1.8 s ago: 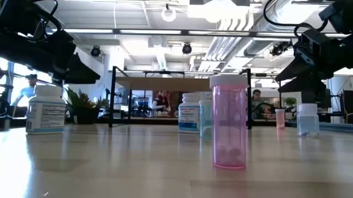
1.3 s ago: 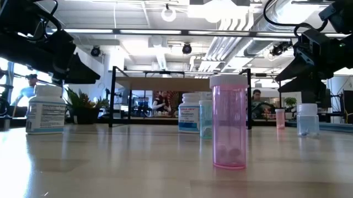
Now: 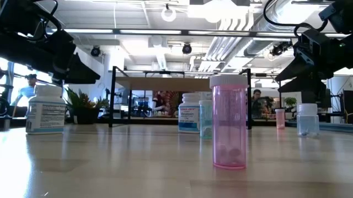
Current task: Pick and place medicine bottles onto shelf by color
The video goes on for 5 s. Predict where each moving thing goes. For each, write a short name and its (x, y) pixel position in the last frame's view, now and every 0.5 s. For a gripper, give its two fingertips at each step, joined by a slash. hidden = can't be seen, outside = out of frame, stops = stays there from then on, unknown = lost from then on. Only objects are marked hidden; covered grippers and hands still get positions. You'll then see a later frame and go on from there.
clear bottle with white cap: (308, 120) (308, 120) (308, 120) (308, 120) (308, 120) (308, 120) (308, 120) (308, 120) (301, 112) (280, 92) (222, 40)
robot's right gripper: (275, 83)/(278, 92) (275, 83)/(277, 92) (275, 83)/(277, 92) (276, 70)/(276, 82) (283, 43)/(287, 56) (296, 62)/(306, 72) (297, 83)/(312, 91) (298, 105)/(314, 109) (304, 115)/(314, 116) (269, 80)/(277, 85) (221, 34)/(227, 40)

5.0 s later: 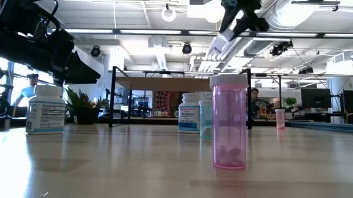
clear bottle with white cap: (222, 40) (221, 35) (222, 59) (221, 66) (220, 68) stops
robot's left gripper: (98, 82)/(102, 79) (98, 82)/(103, 79) (98, 82)/(103, 78) (98, 82)/(103, 79) (98, 83)/(103, 79) (98, 83)/(103, 78) (98, 83)/(103, 78) (102, 70)/(107, 61) (91, 65)/(93, 56) (65, 87)/(63, 76) (59, 98)/(56, 91)
robot's right gripper: (221, 34)/(227, 40) (221, 32)/(226, 35) (222, 58)/(225, 59) (220, 63)/(223, 64) (219, 64)/(222, 65) (218, 66)/(222, 68) (219, 67)/(224, 69) (210, 53)/(215, 56) (208, 43)/(214, 46) stops

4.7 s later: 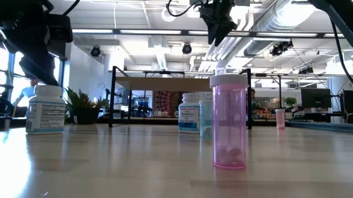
white labelled medicine bottle: (46, 110) (45, 110) (51, 109) (60, 104) (115, 56) (130, 35) (135, 50) (139, 63) (139, 68) stops
robot's left gripper: (62, 91)/(60, 81) (58, 104)/(56, 99) (60, 108)/(59, 106) (70, 99)/(70, 96) (116, 52)/(119, 49) (126, 31)/(131, 29) (134, 44)/(141, 41) (133, 61)/(141, 60) (133, 67)/(141, 65) (132, 68)/(143, 65) (133, 68)/(145, 65)

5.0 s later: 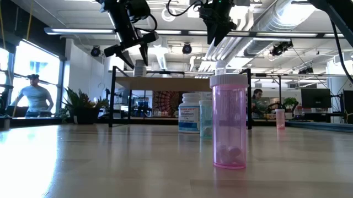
translucent blue pill vial: (207, 119) (207, 119) (207, 119) (207, 119) (207, 119) (207, 119) (207, 119) (207, 118) (205, 113) (203, 104) (199, 78)
robot's left gripper: (133, 68)/(145, 65) (132, 61)/(144, 58) (135, 41)/(144, 35) (130, 22)/(134, 11) (120, 28)/(121, 15) stops
robot's right gripper: (209, 45)/(215, 47) (210, 45)/(215, 47) (208, 30)/(214, 35) (207, 23)/(214, 30) (222, 35)/(231, 43) (205, 59)/(219, 68) (204, 95)/(218, 101) (201, 105)/(213, 110) (204, 106)/(211, 109) (195, 86)/(202, 91) (179, 42)/(185, 47)

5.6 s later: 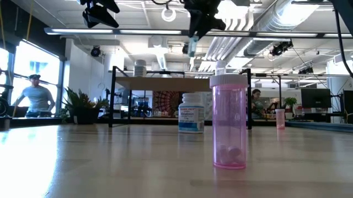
translucent blue pill vial: (193, 46) (212, 52) (216, 62) (212, 70) (214, 72) stops
robot's left gripper: (120, 28)/(122, 16) (120, 28)/(122, 16) (120, 28)/(122, 16) (120, 28)/(122, 16) (120, 28)/(122, 16) (120, 28)/(122, 16) (106, 32)/(107, 17) (69, 40)/(58, 22) (31, 54)/(0, 33) (6, 71)/outside outside
robot's right gripper: (192, 39)/(196, 42) (210, 46)/(214, 49) (213, 57)/(216, 59) (209, 66)/(212, 68) (211, 70)/(214, 72) (210, 69)/(216, 73) (207, 54)/(213, 58) (207, 47)/(213, 51) (204, 44)/(210, 49) stops

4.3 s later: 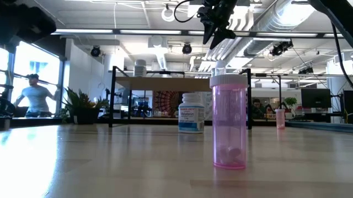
translucent yellow pill vial: hidden hidden hidden hidden hidden (28, 62) (90, 49) (121, 45) (134, 49) (134, 65) (134, 69)
robot's left gripper: (17, 55)/outside (1, 90)/outside outside outside outside (39, 79)/(29, 71) (107, 51)/(106, 46) (127, 37)/(128, 35) (138, 46)/(139, 45) (136, 63)/(136, 62) (136, 67)/(136, 66)

